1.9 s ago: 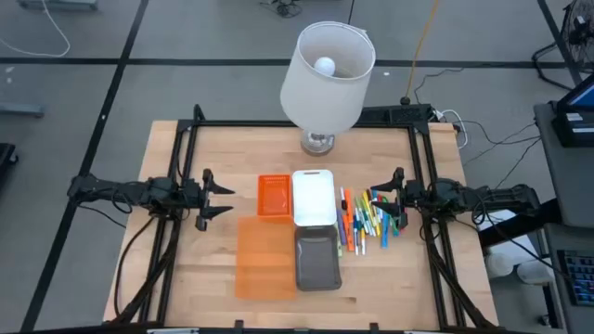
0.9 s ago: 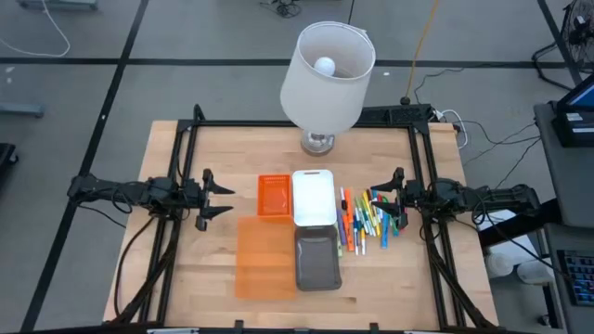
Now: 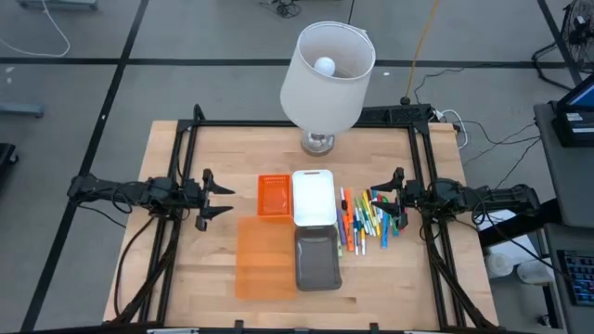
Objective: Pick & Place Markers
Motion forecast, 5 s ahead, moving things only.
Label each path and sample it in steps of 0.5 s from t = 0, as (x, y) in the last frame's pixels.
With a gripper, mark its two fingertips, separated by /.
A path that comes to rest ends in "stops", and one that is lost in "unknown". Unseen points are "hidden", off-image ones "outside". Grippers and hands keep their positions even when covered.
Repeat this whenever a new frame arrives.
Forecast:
robot's right gripper: (370, 204)/(370, 192) (370, 204)/(370, 192) (371, 200)/(369, 194) (373, 188)/(372, 183) (357, 203)/(357, 193) (386, 217)/(396, 210) (394, 218)/(403, 211) (389, 223)/(399, 216) (390, 222)/(397, 218) (391, 221)/(391, 221) (385, 221)/(389, 218)

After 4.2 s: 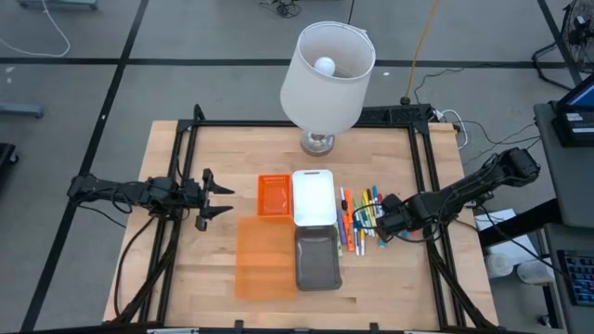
green marker: hidden hidden hidden hidden (381, 208) (381, 198) (366, 193) (345, 204) (337, 213) (340, 219) (337, 205)
robot's left gripper: (235, 193)/(234, 208) (235, 193)/(234, 208) (235, 193)/(234, 208) (235, 193)/(234, 208) (235, 193)/(234, 208) (235, 193)/(234, 208) (235, 193)/(234, 208) (235, 193)/(234, 208) (235, 193)/(233, 207) (226, 188)/(221, 203) (230, 168)/(232, 177)
robot's right gripper: (393, 223)/(396, 220) (390, 222)/(391, 220) (385, 219)/(390, 216) (389, 218)/(394, 215) (393, 216)/(394, 216) (391, 209)/(392, 208) (363, 202)/(363, 201) (335, 207)/(335, 206) (339, 219)/(338, 218) (338, 218)/(338, 217) (336, 203)/(336, 202)

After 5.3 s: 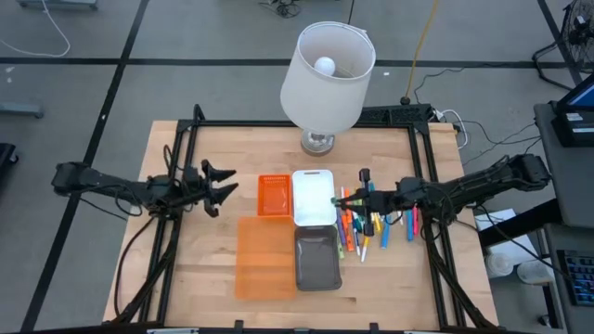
green marker: (336, 202) (313, 195) (313, 195) (313, 196) (314, 197) (314, 197) (314, 197) (292, 187) (270, 177) (273, 189) (276, 200)
robot's left gripper: (238, 174)/(240, 186) (291, 189)/(291, 206) (304, 195)/(302, 212) (315, 182)/(315, 199) (316, 186)/(315, 203) (319, 186)/(318, 203) (318, 196)/(317, 200) (302, 177)/(303, 181) (273, 173)/(275, 175) (272, 179)/(276, 185) (273, 177)/(278, 186)
robot's right gripper: (335, 202)/(335, 202) (313, 195)/(313, 195) (312, 191)/(312, 191) (312, 196)/(313, 196) (313, 196)/(313, 196) (313, 196)/(313, 196) (313, 196)/(313, 196) (317, 186)/(319, 180) (338, 177)/(342, 169) (339, 179)/(344, 171) (344, 177)/(350, 169)

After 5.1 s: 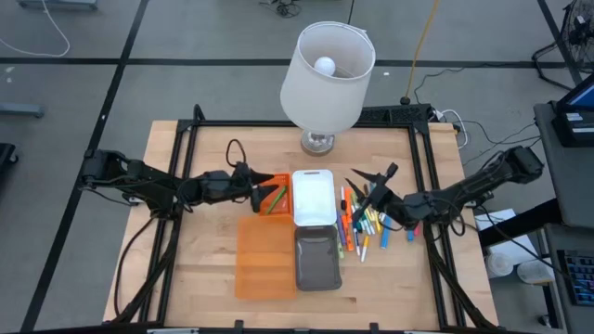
robot's right gripper: (347, 177)/(353, 169) (338, 200)/(340, 193) (355, 192)/(359, 187) (355, 201)/(358, 197) (355, 216)/(357, 211) (364, 217)/(367, 213) (375, 209)/(378, 205) (373, 207)/(377, 203) (373, 216)/(376, 212) (379, 221)/(383, 217) (375, 223)/(378, 219)

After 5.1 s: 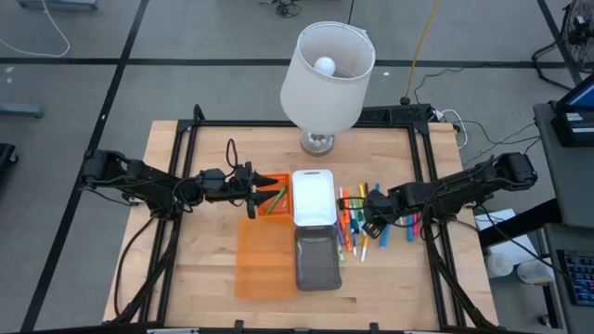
yellow marker: (363, 200) (362, 200) (362, 199) (360, 200) hidden hidden hidden (366, 199) (329, 196) (317, 199) (315, 199)
yellow marker: (362, 199) (362, 199) (361, 199) (358, 199) (343, 188) (344, 186) stops
robot's left gripper: (278, 182)/(280, 192) (279, 182)/(280, 192) (278, 182)/(280, 192) (278, 181)/(280, 190) (278, 181)/(280, 191) (278, 181)/(280, 191) (278, 181)/(280, 191) (278, 181)/(280, 190) (282, 173)/(284, 184) (300, 194)/(299, 207) (321, 196)/(321, 209)
robot's right gripper: (373, 223)/(377, 219) (372, 221)/(375, 216) (371, 223)/(374, 219) (368, 220)/(372, 217) (371, 222)/(374, 217) (377, 217)/(378, 216) (382, 220)/(382, 219) (370, 209)/(371, 208) (328, 196)/(329, 194) (313, 198)/(313, 197) (312, 201)/(312, 200)

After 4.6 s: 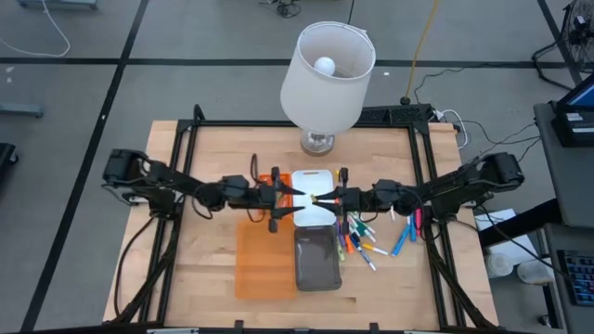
yellow marker: (315, 199) (315, 199) (315, 199) (302, 197) (287, 190) (277, 188) (279, 198) stops
robot's left gripper: (306, 194)/(306, 207) (322, 195)/(322, 208) (323, 199)/(323, 206) (317, 198)/(317, 201) (286, 195)/(287, 197) (282, 193)/(284, 196) (283, 191)/(285, 197) (281, 182)/(283, 188) (276, 177)/(278, 184) stops
robot's right gripper: (312, 201)/(312, 200) (312, 201)/(312, 200) (312, 201)/(312, 200) (317, 200)/(318, 193) (332, 198)/(333, 190) (333, 199)/(333, 191) (333, 199)/(333, 191) (348, 179)/(352, 173) (345, 191)/(352, 180) (343, 190)/(349, 182) (349, 187)/(350, 186)

